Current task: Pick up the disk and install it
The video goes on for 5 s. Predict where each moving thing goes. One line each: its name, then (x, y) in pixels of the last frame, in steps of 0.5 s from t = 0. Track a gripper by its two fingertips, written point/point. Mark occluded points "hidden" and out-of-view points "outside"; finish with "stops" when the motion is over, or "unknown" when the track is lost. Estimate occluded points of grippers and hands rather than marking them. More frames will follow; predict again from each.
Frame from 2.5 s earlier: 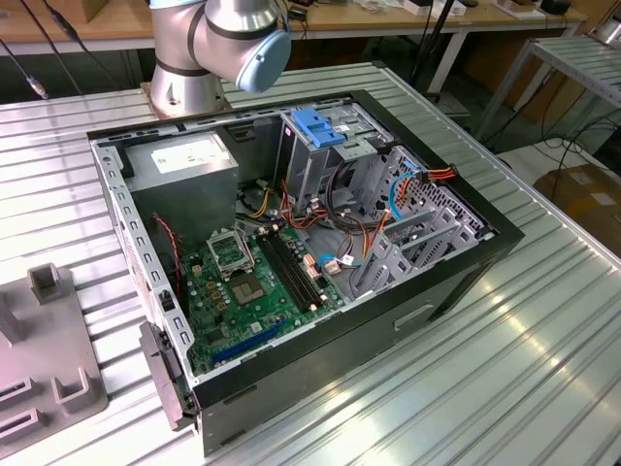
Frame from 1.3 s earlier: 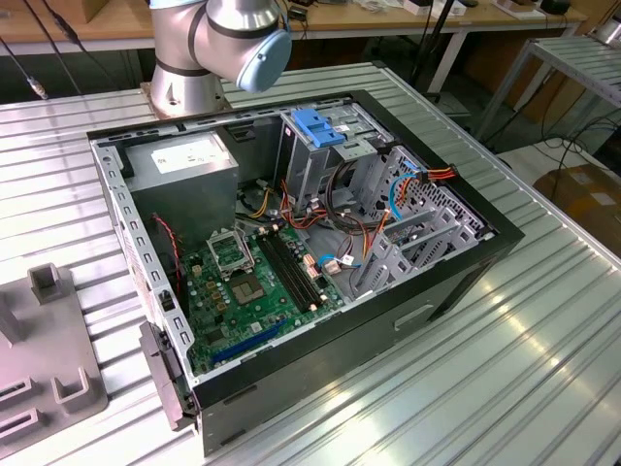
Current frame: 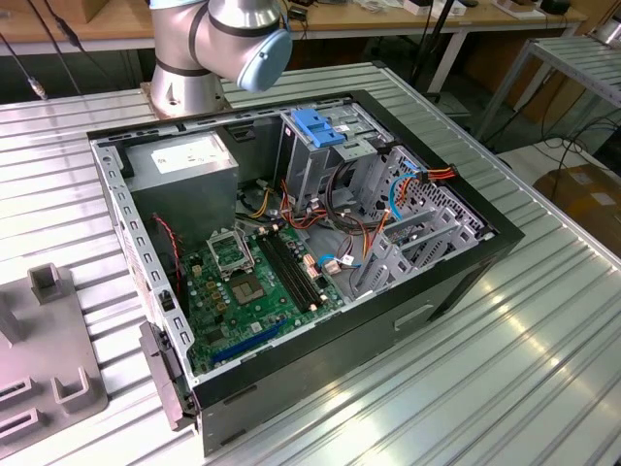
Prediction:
hard disk in blue caddy: hidden hidden hidden hidden hidden hidden (3, 153) (6, 141) (9, 124) (13, 111) (17, 103)

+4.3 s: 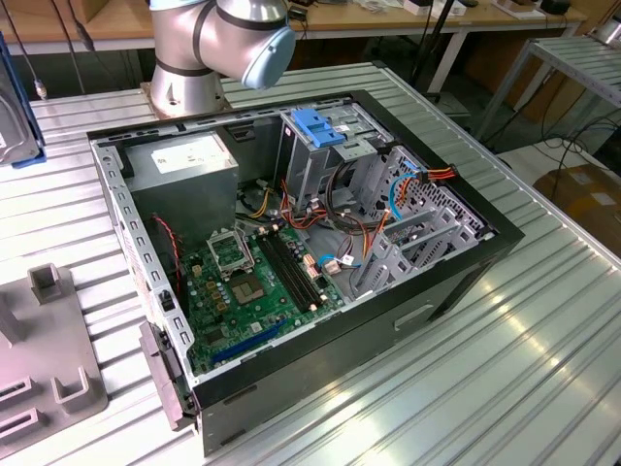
hard disk in blue caddy: (12, 115) (15, 106) (19, 98) (23, 90) (31, 84) (46, 81) (61, 78) (76, 76) (93, 73) (115, 70) (137, 67)
gripper: outside outside outside outside outside outside outside (22, 38)/(28, 55) (56, 35)/(63, 52) (80, 34)/(87, 50) (104, 32)/(113, 48)

